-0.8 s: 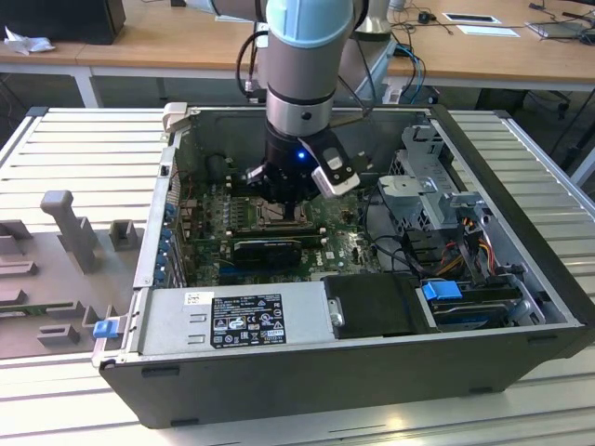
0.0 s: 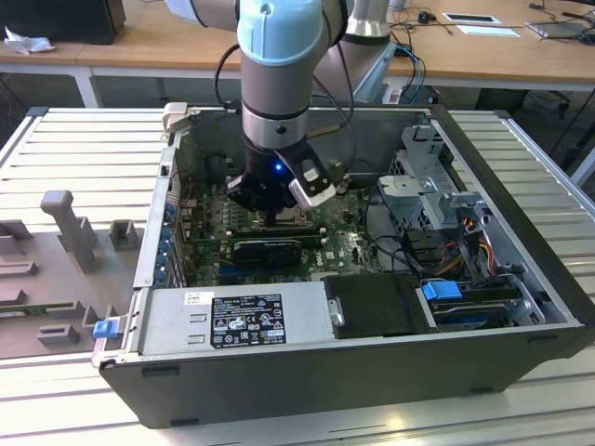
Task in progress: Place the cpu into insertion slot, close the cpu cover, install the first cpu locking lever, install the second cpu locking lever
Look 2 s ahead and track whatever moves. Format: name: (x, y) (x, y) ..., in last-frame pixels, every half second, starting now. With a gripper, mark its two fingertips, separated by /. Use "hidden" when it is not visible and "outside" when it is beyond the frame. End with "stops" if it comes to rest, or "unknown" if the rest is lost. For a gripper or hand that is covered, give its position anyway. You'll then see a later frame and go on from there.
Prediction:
gripper: (271, 224)/(271, 224) (268, 225)/(267, 225) (263, 222)/(262, 222) (259, 224)/(259, 224) (258, 226)/(258, 226)

